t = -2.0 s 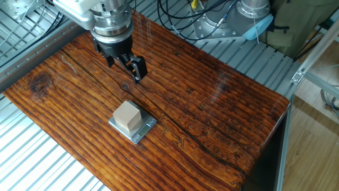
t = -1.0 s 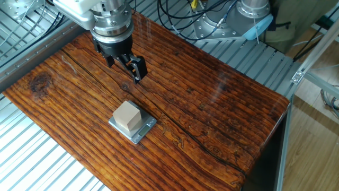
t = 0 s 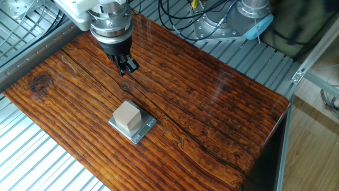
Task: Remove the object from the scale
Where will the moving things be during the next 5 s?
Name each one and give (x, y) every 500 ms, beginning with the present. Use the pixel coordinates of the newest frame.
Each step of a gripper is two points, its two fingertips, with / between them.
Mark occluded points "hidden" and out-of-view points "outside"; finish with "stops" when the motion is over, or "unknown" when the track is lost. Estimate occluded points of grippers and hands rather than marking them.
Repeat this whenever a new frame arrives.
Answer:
gripper: (123, 71)/(123, 71) (123, 72)/(123, 71) (122, 72)/(122, 71) (122, 72)/(122, 71) (122, 71)/(121, 71) (121, 71)/(121, 71) (121, 73)/(120, 72) (120, 72)/(120, 72) (120, 72)/(119, 72) (118, 73)/(118, 73) (117, 74)/(116, 74)

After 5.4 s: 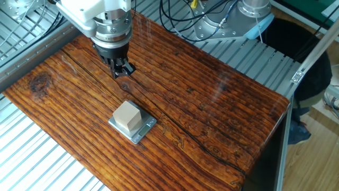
gripper: (116, 74)/(116, 74) (117, 74)/(117, 74) (117, 74)/(117, 73) (117, 73)/(117, 73) (119, 76)/(119, 75) (131, 88)/(130, 88) (135, 88)/(135, 88) (138, 86)/(138, 86) (148, 96)/(132, 84) (145, 107)/(127, 94) (139, 111)/(119, 95)

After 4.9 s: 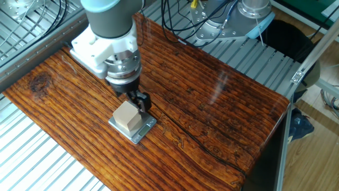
tan wooden cube: (127, 116) (127, 116) (127, 116) (127, 116) (127, 116) (127, 116) (127, 114) (120, 118) (113, 122) (114, 121) (111, 122)
gripper: (142, 110)/(121, 94) (134, 114)/(113, 99) (135, 117)/(114, 103) (136, 119)/(118, 107) (136, 118)/(121, 108) (136, 117)/(123, 107) (134, 115)/(123, 107) (128, 117)/(117, 108) (119, 122)/(108, 113) stops

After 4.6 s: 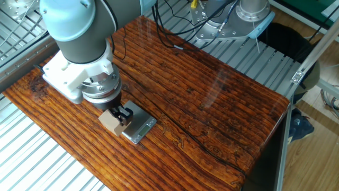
tan wooden cube: (114, 120) (111, 123) (104, 133) (101, 140) (103, 142) stops
gripper: (121, 120)/(110, 112) (120, 122)/(109, 114) (111, 133)/(100, 125) (109, 142)/(97, 133) (111, 144)/(99, 134) (110, 143)/(97, 133) (110, 144)/(96, 133) (112, 145)/(95, 132) (112, 144)/(94, 131) (106, 131)/(100, 126) (109, 120)/(109, 119)

